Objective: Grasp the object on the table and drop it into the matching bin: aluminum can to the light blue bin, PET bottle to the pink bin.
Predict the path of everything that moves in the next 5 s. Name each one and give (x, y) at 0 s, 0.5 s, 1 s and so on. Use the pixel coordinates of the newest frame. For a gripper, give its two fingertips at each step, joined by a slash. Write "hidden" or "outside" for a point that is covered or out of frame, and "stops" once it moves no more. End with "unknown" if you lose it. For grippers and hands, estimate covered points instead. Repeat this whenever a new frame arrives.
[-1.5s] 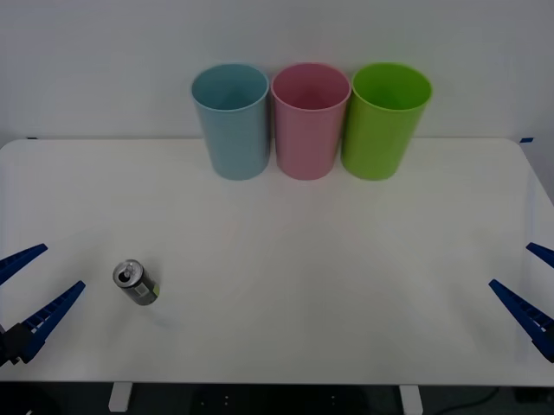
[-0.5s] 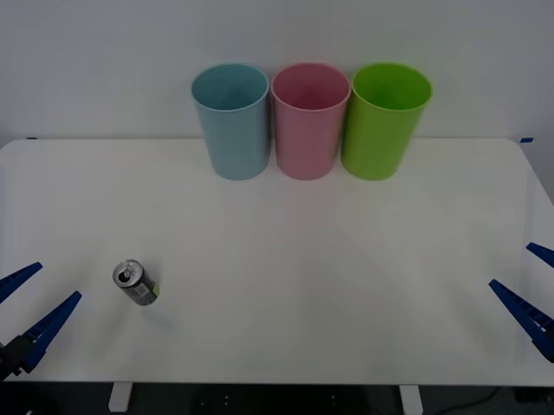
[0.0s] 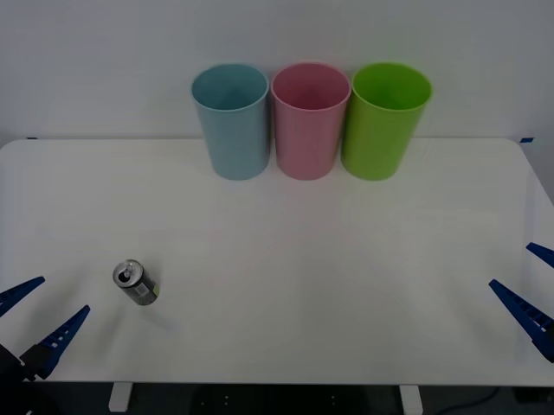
dark aluminum can: (136, 282) (136, 282) (136, 282) (136, 282) (136, 282) (136, 282) (136, 282) (135, 283) (123, 275) (115, 245) (112, 202)
robot's left gripper: (82, 305)/(40, 279) (95, 316)/(55, 290) (114, 317)/(74, 291) (130, 308)/(91, 284) (147, 298)/(109, 276) (160, 289)/(124, 268) (162, 287)/(129, 267) (147, 278)/(143, 275) (138, 271)/(136, 270) (109, 248)/(107, 247) (108, 205)/(105, 204)

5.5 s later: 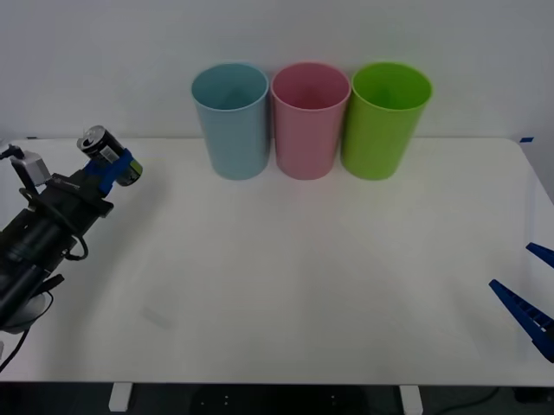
dark aluminum can: (110, 156) (113, 119) (116, 81) (140, 58) (179, 44) (207, 34) (215, 31) hidden hidden hidden hidden
robot's left gripper: (120, 149)/(118, 149) (117, 110)/(115, 110) (118, 73)/(116, 73) (153, 44)/(151, 44) (189, 35)/(187, 35) (218, 28)/(216, 28) (223, 27)/(220, 27) (238, 30)/(205, 26) (242, 31)/(198, 28) (220, 42)/(180, 39) (196, 65)/(157, 60)

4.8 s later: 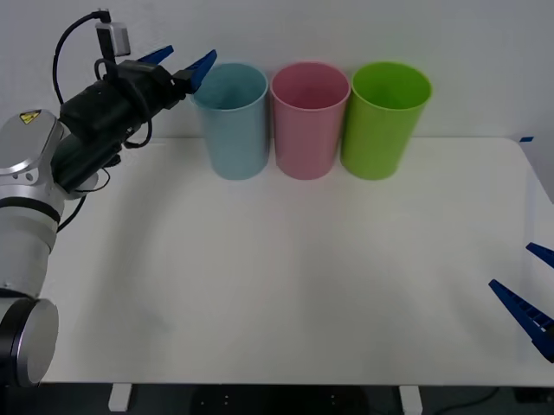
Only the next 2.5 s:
robot's left gripper: (208, 53)/(169, 49) (175, 91)/(137, 81) (125, 143)/(87, 122) (68, 198)/(29, 171) (33, 225)/outside (21, 238)/outside

